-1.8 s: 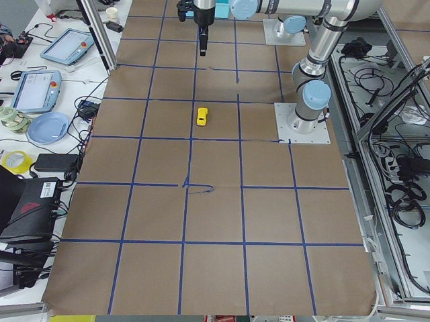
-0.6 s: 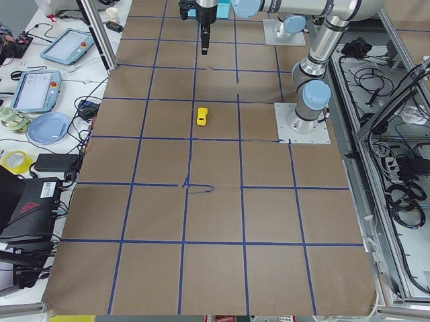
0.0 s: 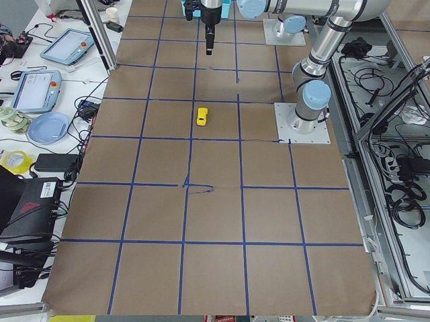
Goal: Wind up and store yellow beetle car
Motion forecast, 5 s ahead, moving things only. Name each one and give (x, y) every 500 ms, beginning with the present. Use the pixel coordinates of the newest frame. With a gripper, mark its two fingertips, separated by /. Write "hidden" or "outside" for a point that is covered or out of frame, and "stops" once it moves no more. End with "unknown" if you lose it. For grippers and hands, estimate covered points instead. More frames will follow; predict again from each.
robot's left gripper: (208, 55)/(208, 42) (211, 58)/(210, 45) (208, 62)/(209, 48) (204, 71)/(212, 58) (197, 85)/(211, 75) (198, 97)/(215, 92) (198, 108)/(215, 108) (195, 113)/(211, 114) stops

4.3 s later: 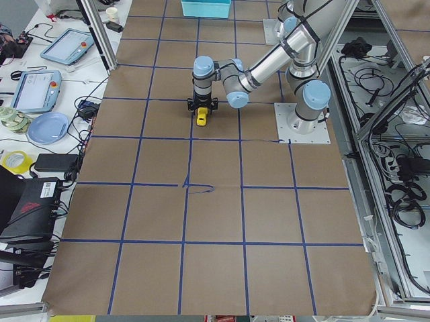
yellow beetle toy car: (202, 117) (202, 117) (202, 117) (202, 117) (203, 121) (203, 127) (203, 133) (204, 137) (205, 140) hidden hidden
robot's left gripper: (195, 115)/(210, 114) (196, 115)/(210, 115) (196, 117)/(210, 116) (199, 118)/(208, 118) (199, 120)/(207, 120) (199, 127)/(208, 126) (200, 135)/(208, 135) (201, 140)/(209, 140) (201, 142)/(209, 141) (197, 141)/(212, 140) (196, 141)/(213, 140)

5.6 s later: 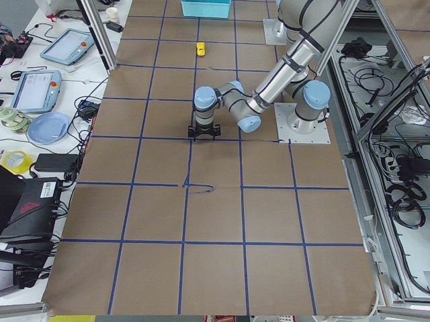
yellow beetle toy car: (201, 49) (200, 38) (199, 27) (199, 21) hidden hidden (199, 21) stops
robot's left gripper: (196, 141)/(213, 140) (195, 140)/(213, 139) (188, 129)/(205, 127) (180, 95)/(197, 88) (187, 68)/(198, 57) (199, 56)/(204, 44) (204, 51)/(207, 39) (200, 54)/(202, 41) stops
robot's right gripper: outside outside outside outside (198, 2)/outside (201, 9)/(188, 4) (200, 14)/(187, 11) (200, 17)/(186, 15) (202, 19)/(189, 18) (204, 22)/(192, 21) (202, 24)/(194, 23)

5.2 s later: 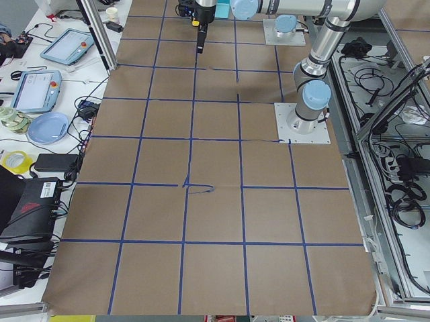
yellow beetle toy car: (196, 21) (192, 15) (189, 7) hidden hidden hidden hidden hidden hidden hidden hidden
robot's right gripper: (201, 24)/(194, 23) (197, 24)/(189, 23) (193, 5)/(185, 4) outside outside outside (207, 2)/(201, 2) outside outside outside outside

